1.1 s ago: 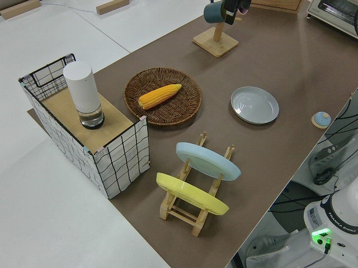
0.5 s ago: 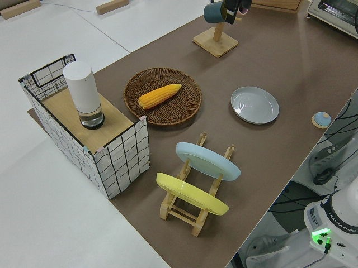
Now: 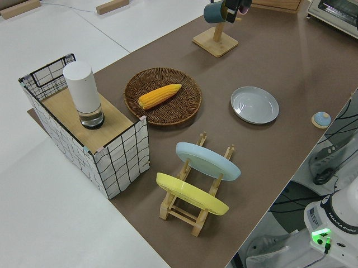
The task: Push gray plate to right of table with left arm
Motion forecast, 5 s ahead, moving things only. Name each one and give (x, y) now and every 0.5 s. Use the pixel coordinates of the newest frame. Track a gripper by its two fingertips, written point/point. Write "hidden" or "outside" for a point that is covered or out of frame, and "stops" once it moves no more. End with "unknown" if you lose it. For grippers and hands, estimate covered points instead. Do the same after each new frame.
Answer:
black robot gripper: (230, 22)/(246, 7) (228, 32)/(243, 17) (225, 43)/(240, 28) (225, 68)/(239, 52) (225, 94)/(238, 77) (229, 106)/(240, 89) (234, 113)/(245, 96) (239, 119)/(249, 103) (241, 119)/(250, 104) (243, 118)/(251, 105) (244, 118)/(252, 106)

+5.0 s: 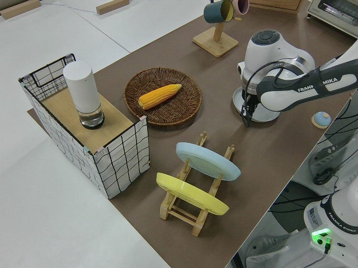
gray plate: (257, 103) (270, 91) (282, 79) (295, 68) (301, 63) (303, 61) (305, 59) stops
black robot gripper: (244, 118)/(252, 106) (260, 105)/(267, 94) (275, 93)/(281, 83) (290, 81)/(295, 72) (296, 76)/(301, 67) (298, 73)/(303, 63) (299, 71)/(304, 59) (296, 68)/(302, 56) (279, 63)/(286, 50) (244, 53)/(257, 39) (232, 44)/(246, 30)

